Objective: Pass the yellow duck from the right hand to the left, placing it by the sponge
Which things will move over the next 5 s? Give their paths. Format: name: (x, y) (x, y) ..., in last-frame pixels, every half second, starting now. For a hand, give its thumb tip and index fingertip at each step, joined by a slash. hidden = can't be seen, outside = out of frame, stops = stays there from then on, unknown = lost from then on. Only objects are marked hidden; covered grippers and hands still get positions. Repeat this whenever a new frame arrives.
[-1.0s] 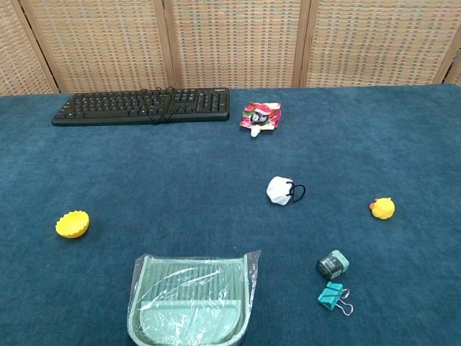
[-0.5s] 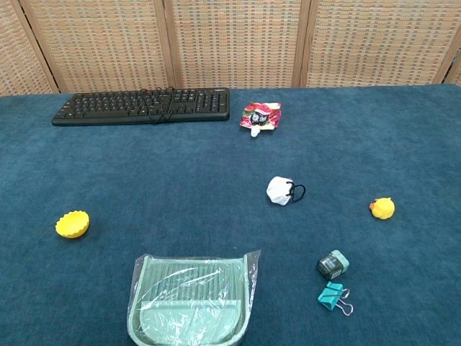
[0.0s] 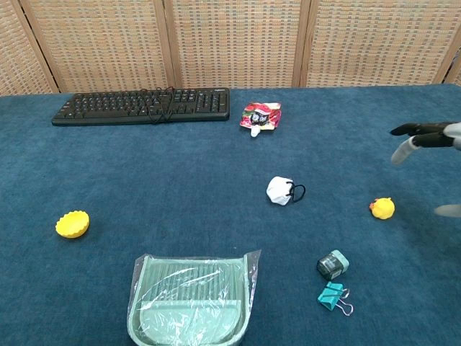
yellow rubber duck: (382, 208) (382, 208) (383, 208) (355, 192) (290, 188) (243, 214) (243, 219) stops
right robot hand: (436, 210)/(395, 161) (390, 214)/(364, 187) (388, 216)/(371, 196) (360, 201)/(344, 184) (295, 198)/(279, 182) (248, 220)/(230, 200) (293, 201)/(252, 150) (426, 138)/(388, 68) outside outside outside
left robot hand: outside outside outside outside outside outside outside outside (93, 182)/(158, 115) (183, 206)/(220, 179) (214, 217)/(241, 198)

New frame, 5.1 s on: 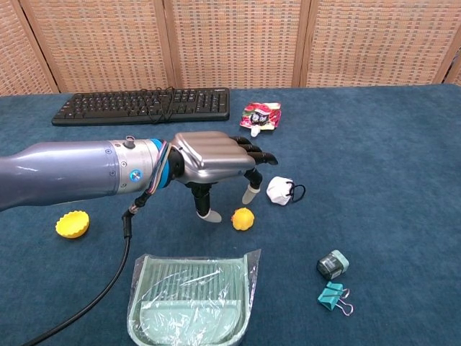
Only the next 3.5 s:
yellow rubber duck: (243, 219) (242, 219) (241, 218) (196, 164) (81, 175) (51, 203) (64, 216) (71, 222)
left robot hand: (220, 219)/(245, 202) (225, 223)/(248, 206) (231, 227)/(251, 210) (186, 174)/(205, 156) (71, 187)/(90, 165) (42, 216)/(61, 193) (51, 228)/(76, 200) (52, 233)/(86, 195)

